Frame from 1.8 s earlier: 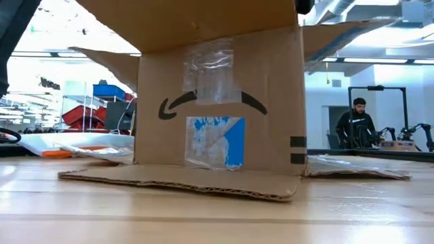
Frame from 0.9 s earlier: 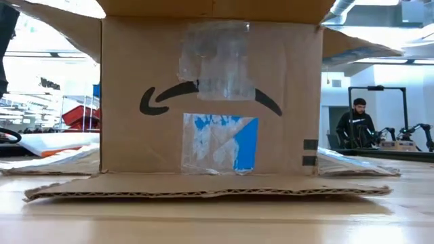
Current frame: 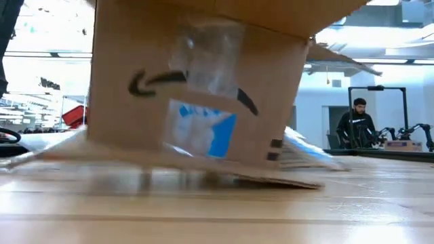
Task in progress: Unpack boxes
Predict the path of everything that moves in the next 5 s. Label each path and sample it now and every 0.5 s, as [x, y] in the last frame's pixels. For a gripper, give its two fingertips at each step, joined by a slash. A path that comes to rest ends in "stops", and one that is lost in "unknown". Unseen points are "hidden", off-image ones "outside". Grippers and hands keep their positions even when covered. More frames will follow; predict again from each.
brown cardboard box: [195, 89] [191, 102] [195, 102] [200, 103] stops

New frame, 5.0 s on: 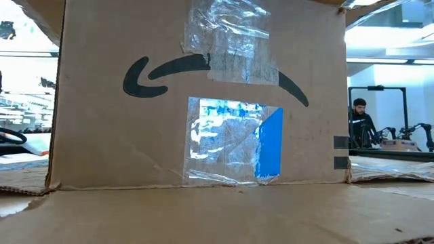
brown cardboard box: [202, 103] [202, 103] [213, 103] [220, 103] [174, 102] [143, 102] [143, 102] [144, 102] [164, 101] [184, 100] [190, 100]

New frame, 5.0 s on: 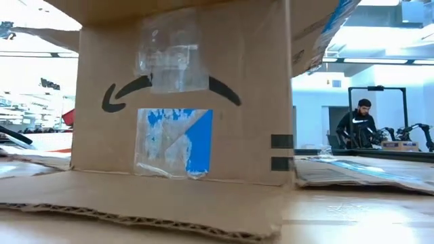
brown cardboard box: [190, 100] [205, 104] [194, 76] [188, 57] [174, 82] [165, 103] [165, 103] [165, 103] [165, 103] [184, 103] [205, 102]
right gripper: outside outside outside [305, 7]/[309, 0] [271, 19]/[274, 18] [286, 21]/[289, 23] [339, 39]/[338, 24] [369, 63]/[362, 39] [373, 67]/[364, 42] [370, 65]/[364, 42] [369, 64]/[363, 41]

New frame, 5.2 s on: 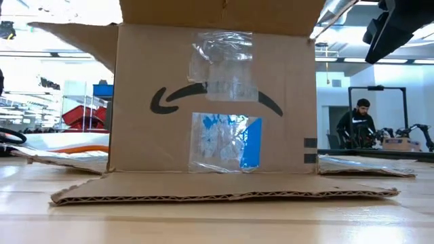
brown cardboard box: [213, 102] [213, 102] [206, 87] [200, 72] [193, 58] [166, 61] [159, 47] [136, 7] [177, 57] [163, 45] [129, 49]
left gripper: outside outside outside outside [241, 44]/[248, 39] [248, 53]/[254, 49] [234, 58]/[237, 54] [225, 12]/[221, 9] [219, 47]/[216, 43] [217, 43]/[214, 39] [201, 50]/[200, 47]

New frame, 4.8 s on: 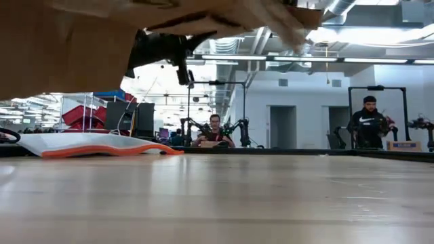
brown cardboard box: [132, 20] [124, 92] [119, 136] [125, 134] [129, 134] [129, 134] [129, 132] [163, 150] [197, 168] [203, 167] [209, 166]
left gripper: [217, 31]/[214, 27] [177, 77]/[178, 76] [157, 108]/[162, 108] [162, 91]/[168, 89] [179, 43]/[178, 33] [175, 41]/[175, 31] [153, 75]/[159, 71] [154, 109]/[159, 106] [156, 143]/[159, 140] outside outside
right gripper: outside outside [225, 134]/[217, 130] [260, 132]/[255, 129] [239, 91]/[234, 81] [206, 77]/[202, 66] [193, 91]/[190, 87] [222, 123]/[219, 119] [252, 155]/[248, 152] [245, 84]/[244, 83] [239, 14]/[241, 14]

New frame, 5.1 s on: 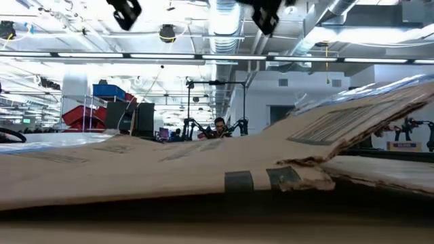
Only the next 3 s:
left gripper: outside [105, 0]/[102, 0] [109, 29]/[107, 25] [109, 29]/[107, 26] [107, 40]/[106, 37] [99, 45]/[98, 42] [102, 51]/[101, 47]
right gripper: [237, 0]/[241, 0] [307, 3]/[309, 0] [335, 38]/[336, 34] [348, 53]/[349, 49] [347, 64]/[349, 60] stops

